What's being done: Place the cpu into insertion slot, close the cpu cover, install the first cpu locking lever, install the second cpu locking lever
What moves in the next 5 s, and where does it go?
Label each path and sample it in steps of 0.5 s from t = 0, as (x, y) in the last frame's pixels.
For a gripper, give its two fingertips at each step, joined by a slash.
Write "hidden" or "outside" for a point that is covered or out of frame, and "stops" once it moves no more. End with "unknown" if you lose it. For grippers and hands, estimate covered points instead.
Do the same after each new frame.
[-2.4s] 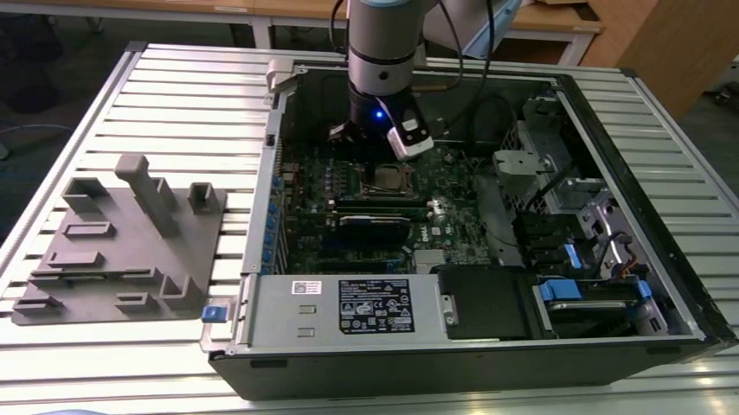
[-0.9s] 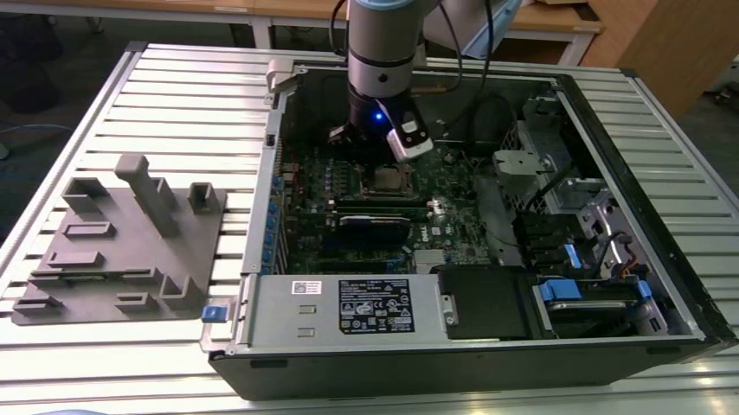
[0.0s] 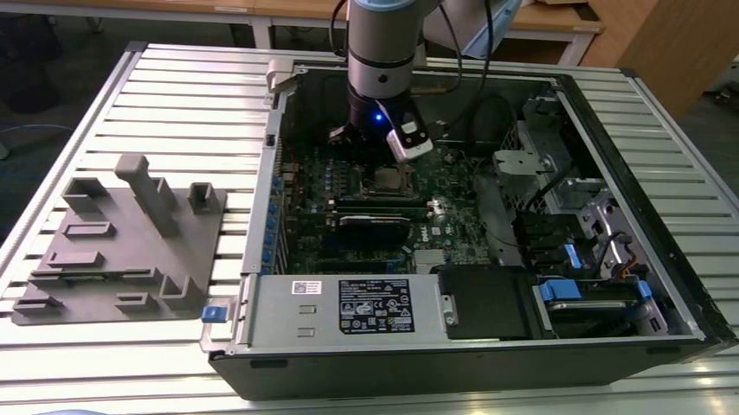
gripper: (372, 186)/(372, 186) (372, 186)/(372, 186) (372, 187)/(372, 187) (372, 186)/(372, 186) (372, 184)/(372, 184) (373, 181)/(372, 181) (373, 178)/(373, 178) (378, 178)/(378, 178) (389, 178)/(389, 178) stops

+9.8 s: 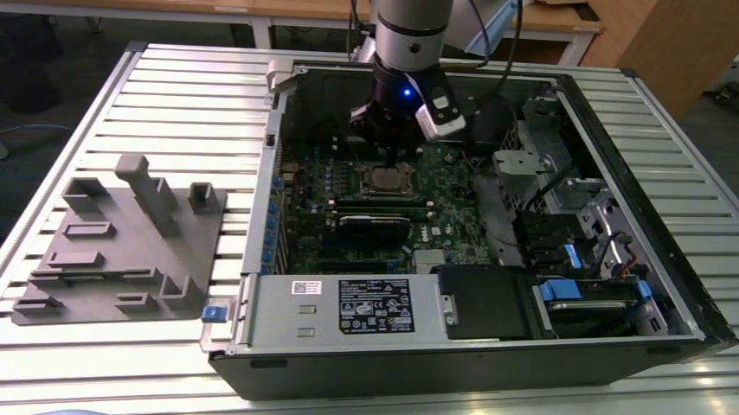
gripper: (392, 171)/(392, 171) (392, 171)/(392, 171) (384, 171)/(383, 171) (370, 171)/(370, 171) (361, 171)/(360, 171) (361, 167)/(360, 167) (360, 166)/(359, 166) (352, 166)/(352, 166) (347, 166)/(347, 166) stops

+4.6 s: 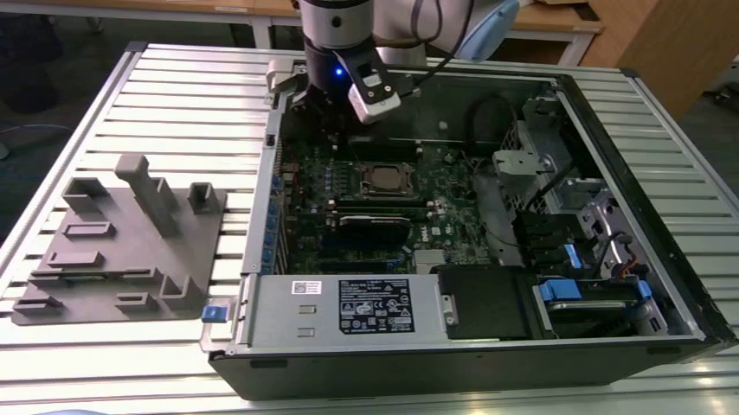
gripper: (347, 160)/(347, 160) (346, 160)/(346, 160) (344, 160)/(343, 160) (343, 158)/(343, 158) (342, 156)/(342, 156) (340, 156)/(339, 156) (338, 154)/(337, 154) (337, 150)/(337, 150) stops

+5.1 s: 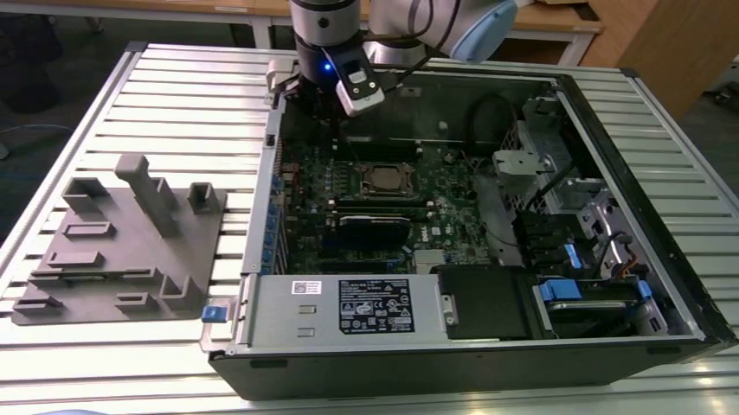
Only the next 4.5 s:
second metal CPU locking lever: (351, 148) (355, 147) (360, 147) (366, 149) (371, 151) (377, 152) stops
gripper: (340, 144)/(339, 144) (346, 144)/(346, 144) (358, 145)/(357, 145) (366, 145)/(366, 145) (367, 145)/(366, 145) (370, 147)/(370, 147) (377, 150)/(377, 150) (383, 151)/(383, 151) stops

